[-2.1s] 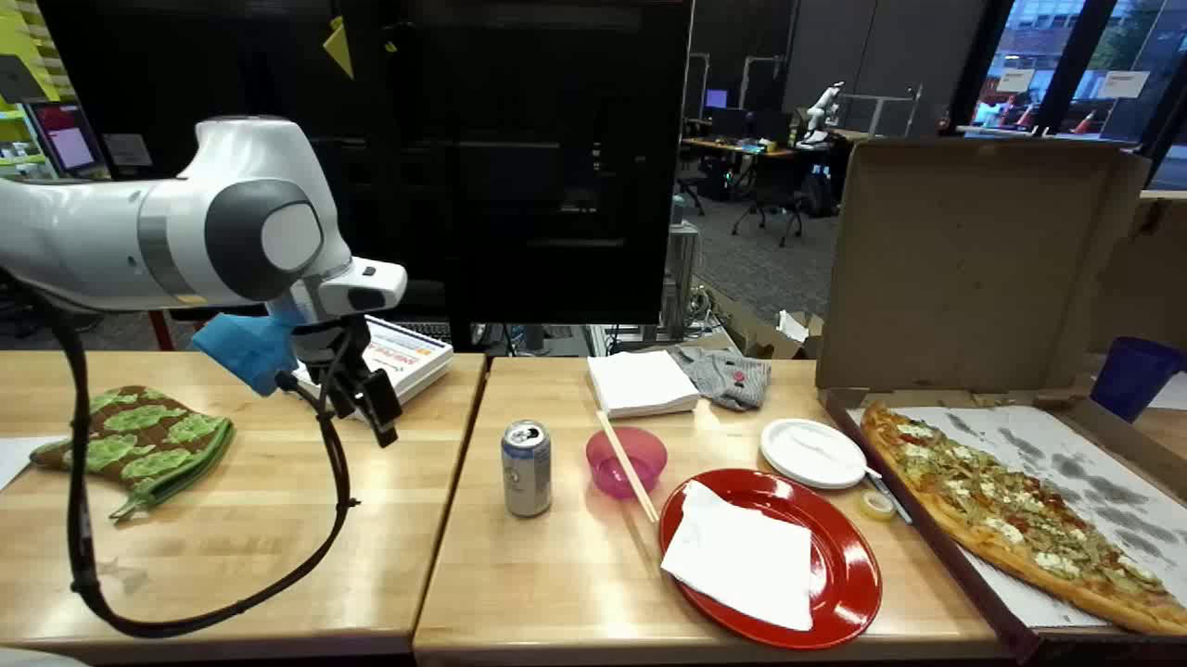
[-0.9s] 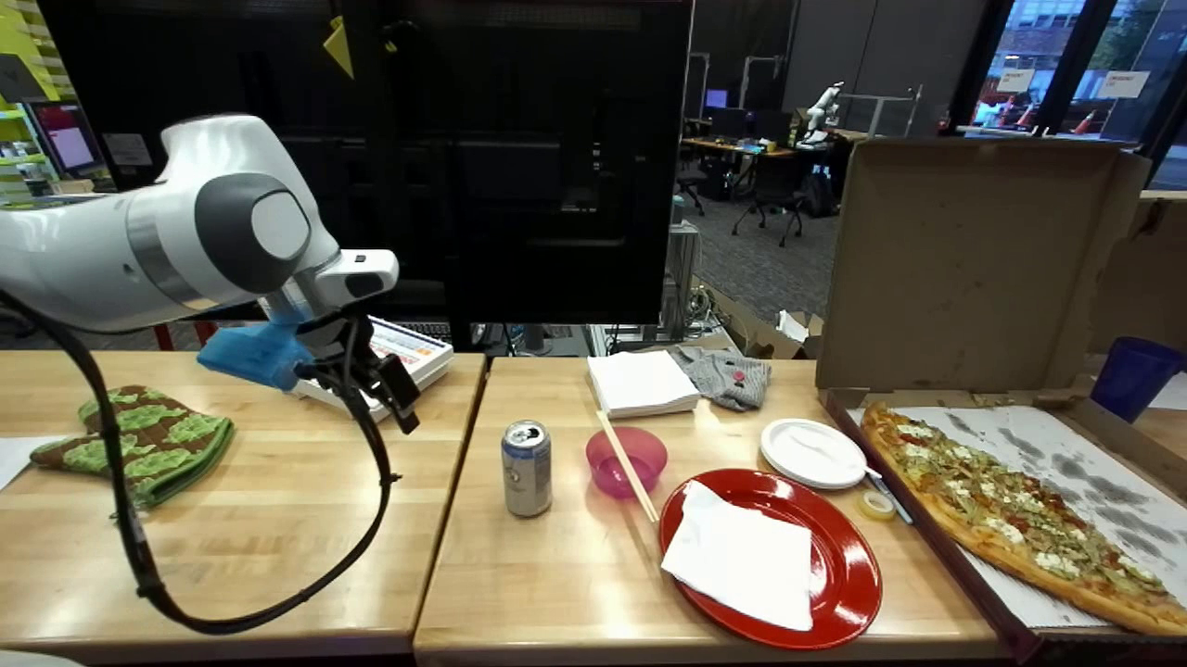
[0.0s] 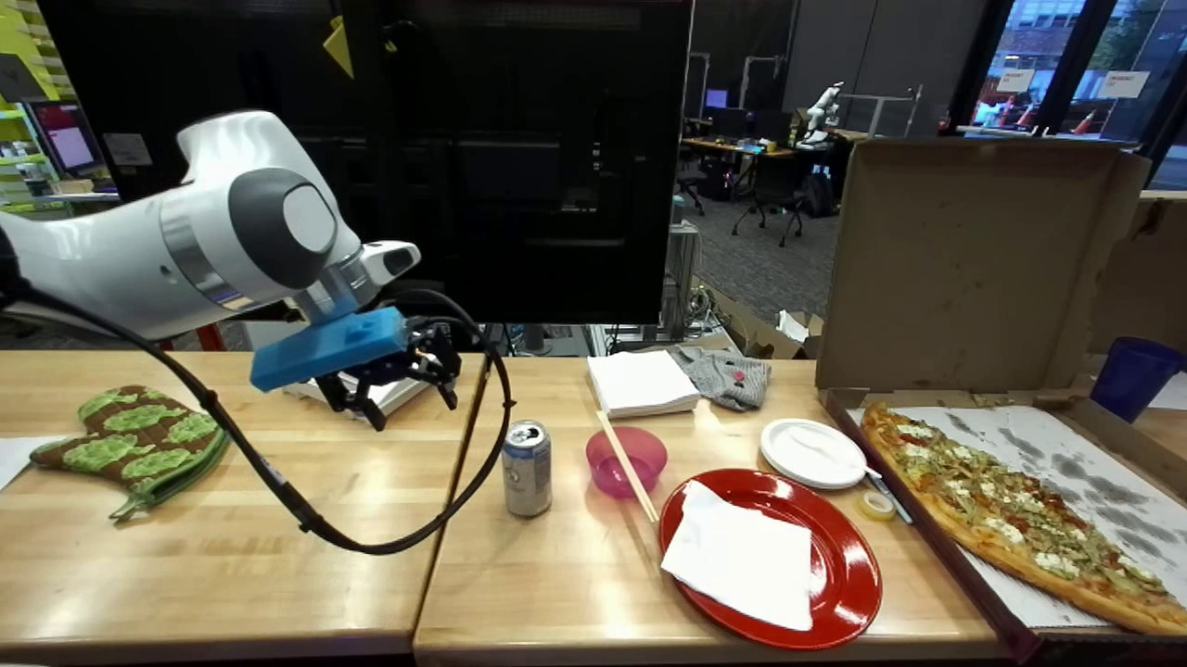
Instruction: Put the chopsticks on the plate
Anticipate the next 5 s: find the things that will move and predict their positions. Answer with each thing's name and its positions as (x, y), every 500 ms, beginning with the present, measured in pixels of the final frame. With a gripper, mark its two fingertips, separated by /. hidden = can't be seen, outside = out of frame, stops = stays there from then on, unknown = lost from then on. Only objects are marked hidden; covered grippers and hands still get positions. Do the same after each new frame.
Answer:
gripper: (453, 406)/(387, 426) (508, 404)/(439, 418) (556, 401)/(484, 412) (581, 406)/(506, 410) (580, 407)/(505, 412) (586, 398)/(511, 411) (629, 384)/(551, 391) (695, 373)/(614, 369) (728, 396)/(652, 388) (725, 446)/(653, 431) (729, 458)/(658, 441)

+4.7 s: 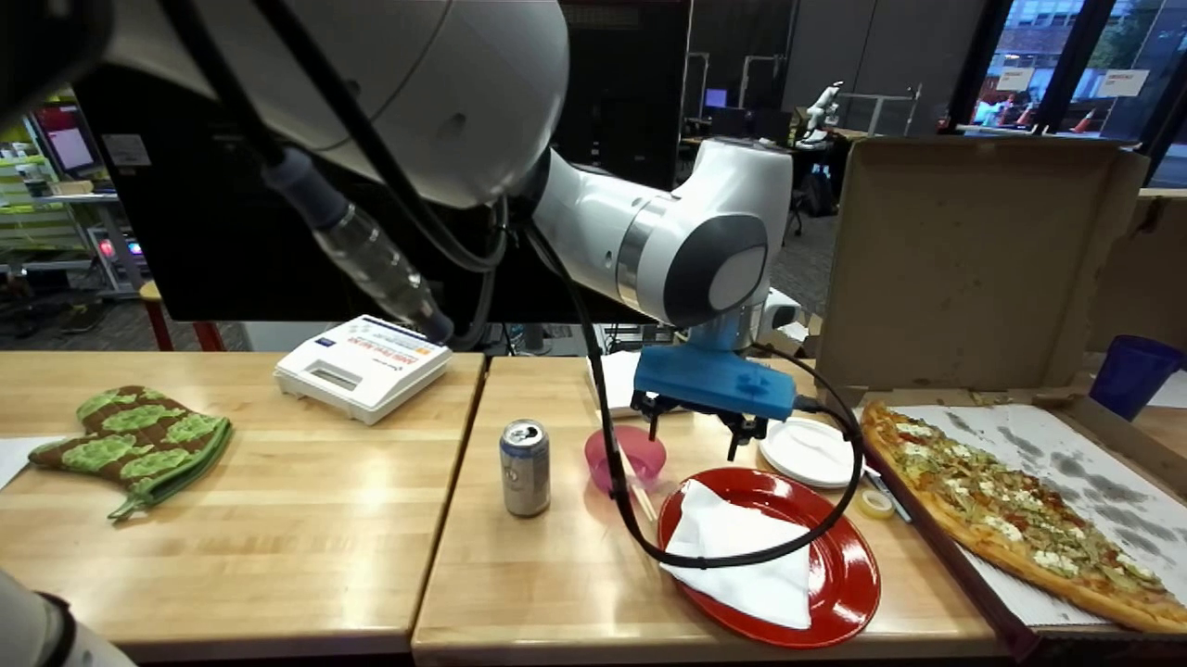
gripper: (728, 457)/(656, 440) (728, 458)/(657, 441) (689, 431)/(624, 416) (692, 450)/(633, 421) (716, 479)/(659, 444) (715, 468)/(654, 444) (689, 447)/(623, 443) (649, 428)/(587, 440) (640, 430)/(581, 447) (632, 441)/(575, 455) (645, 447)/(588, 460)

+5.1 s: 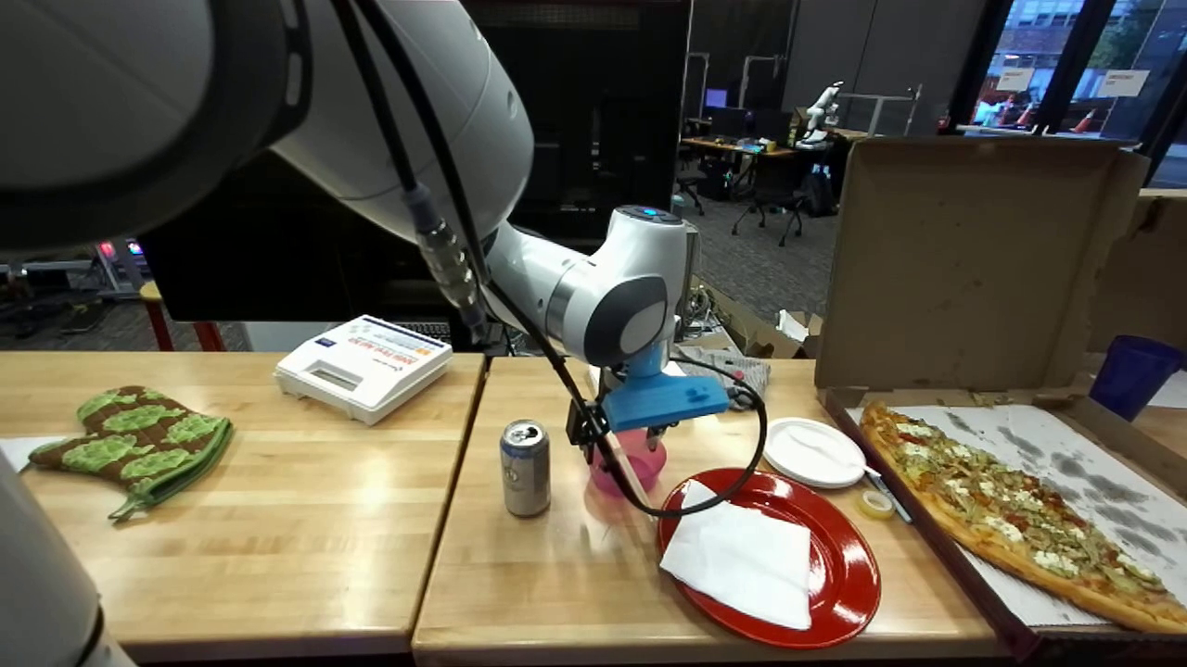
wooden chopsticks: (627, 465) (627, 465) (627, 465) (627, 465) (628, 465) (632, 464) (635, 463) (636, 462) (636, 449) (638, 436) (659, 435)
gripper: (648, 449)/(591, 461) (647, 453)/(591, 465) (648, 455)/(593, 465) (651, 455)/(596, 464) (653, 456)/(599, 465) (647, 462)/(607, 468) (633, 467)/(623, 468) (631, 467)/(622, 468) (632, 456)/(623, 457) (635, 441)/(626, 442) (657, 434)/(647, 434)

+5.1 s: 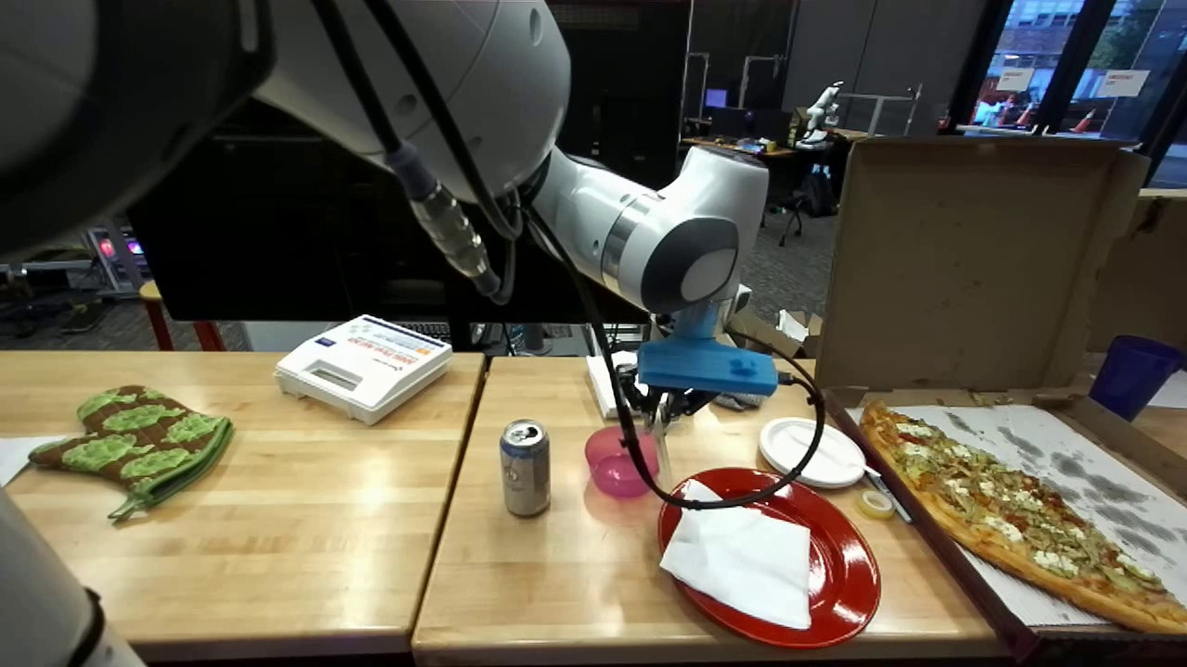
wooden chopsticks: (662, 435) (668, 432) (681, 434) (695, 448) (708, 463) (720, 478) (728, 494) (733, 503) stops
gripper: (659, 433)/(649, 432) (670, 421)/(659, 419) (684, 426)/(675, 423) (700, 444)/(690, 438) (716, 457)/(707, 451) (729, 480)/(720, 473) (735, 501)/(728, 494) (745, 510)/(724, 488) (768, 502)/(720, 458) (763, 465)/(704, 428) (731, 447)/(664, 429)

